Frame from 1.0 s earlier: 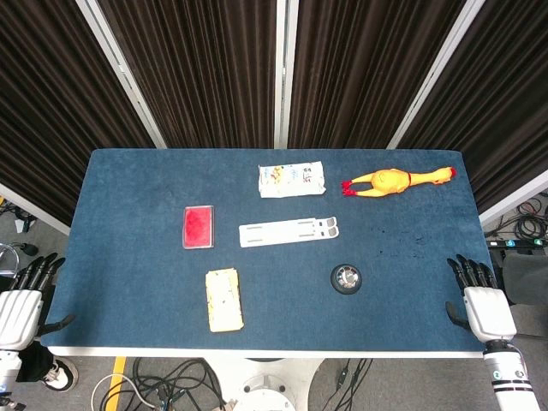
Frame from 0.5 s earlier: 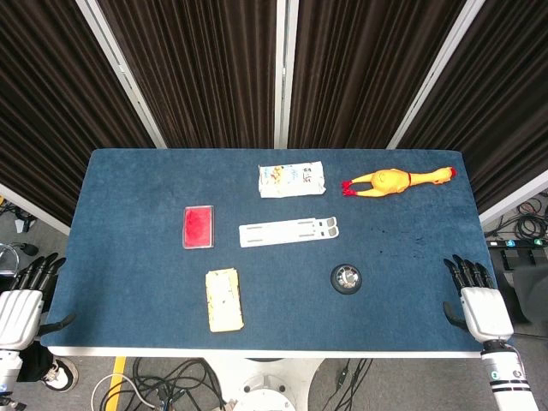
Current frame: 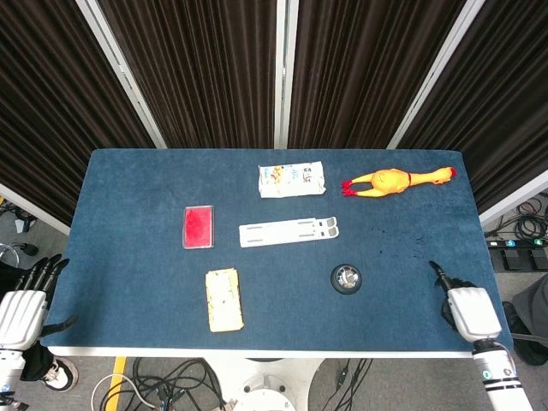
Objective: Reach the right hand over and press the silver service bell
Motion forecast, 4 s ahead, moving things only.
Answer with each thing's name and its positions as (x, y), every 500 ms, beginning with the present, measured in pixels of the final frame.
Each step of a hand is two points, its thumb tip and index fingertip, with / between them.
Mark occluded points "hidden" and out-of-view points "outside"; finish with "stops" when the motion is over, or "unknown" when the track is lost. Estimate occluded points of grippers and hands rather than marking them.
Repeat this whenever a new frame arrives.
left robot hand: (77, 317)/(68, 259) (71, 316)/(61, 260) (67, 318)/(56, 261) (64, 317)/(54, 261) stops
right robot hand: (448, 301)/(430, 262) (405, 312)/(381, 277) (386, 306)/(362, 274) (378, 305)/(352, 274) (376, 304)/(349, 273) (376, 305)/(349, 274) stops

